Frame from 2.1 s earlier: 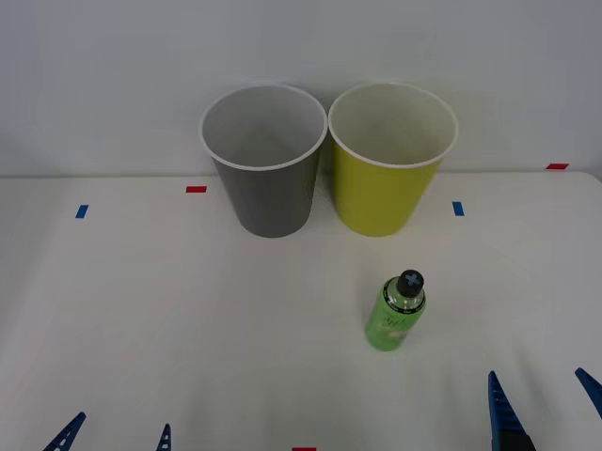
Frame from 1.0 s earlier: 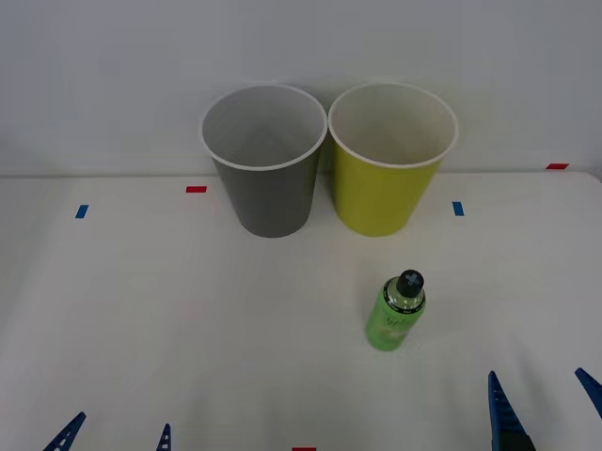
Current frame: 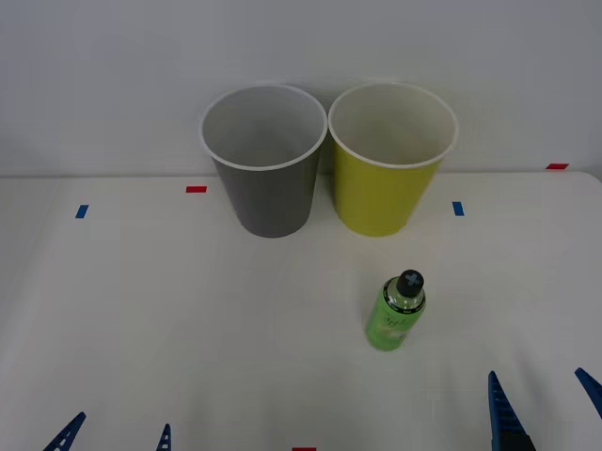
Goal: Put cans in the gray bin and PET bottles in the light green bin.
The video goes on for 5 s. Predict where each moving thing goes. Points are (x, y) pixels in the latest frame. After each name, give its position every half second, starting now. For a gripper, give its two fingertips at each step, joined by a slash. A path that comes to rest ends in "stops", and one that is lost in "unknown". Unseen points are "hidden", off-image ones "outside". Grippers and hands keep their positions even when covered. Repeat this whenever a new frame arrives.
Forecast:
green PET bottle with black cap: (396, 312) (396, 312) (396, 312) (396, 312) (396, 312) (396, 312) (396, 312) (396, 312) (398, 312) (405, 295) (413, 265)
robot's right gripper: (496, 375)/(576, 372) (496, 375)/(575, 372) (456, 385)/(530, 370) (414, 390)/(481, 358) (398, 366)/(461, 334) (382, 334)/(444, 307) (369, 313)/(428, 286) (361, 300)/(419, 274) (379, 289)/(398, 281) (383, 278)/(394, 273) (392, 248)/(404, 243)

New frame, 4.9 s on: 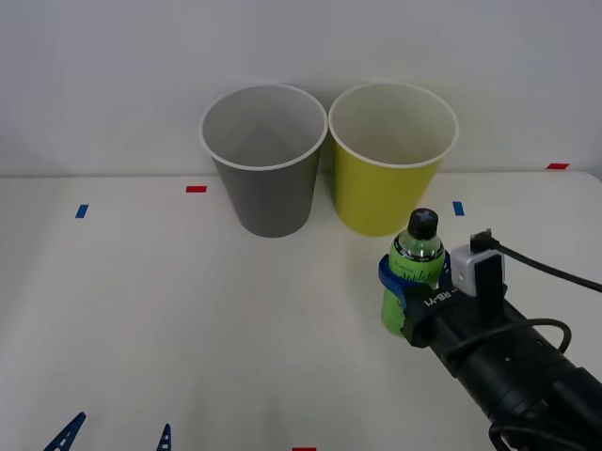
green PET bottle with black cap: (412, 275) (422, 197) (432, 118) (433, 29) (435, 8) (435, 16) (430, 29) (405, 98) (379, 178) (374, 190) (378, 190)
robot's right gripper: (391, 253)/(403, 248) (406, 199)/(420, 195) (409, 98)/(425, 97) outside outside outside (416, 2)/(430, 0) (392, 3)/outside outside (424, 79)/(506, 70) (474, 212)/(548, 215)

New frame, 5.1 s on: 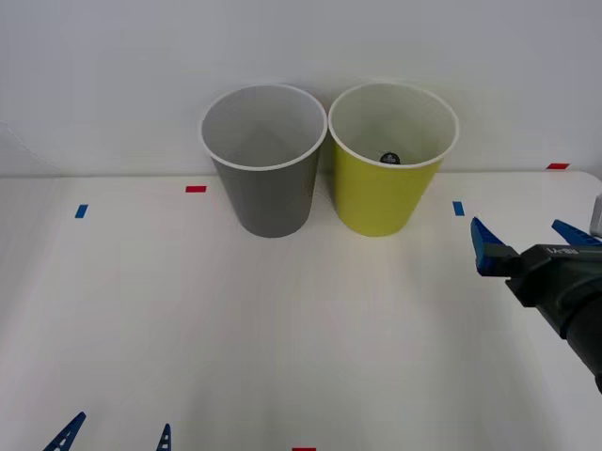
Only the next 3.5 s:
green PET bottle with black cap: (379, 190) (389, 186) stops
robot's right gripper: (478, 220)/(553, 223) (474, 236)/(548, 242) (488, 227)/(566, 227) (505, 341)/(586, 340) (510, 399)/(596, 401) (516, 419)/outside stops

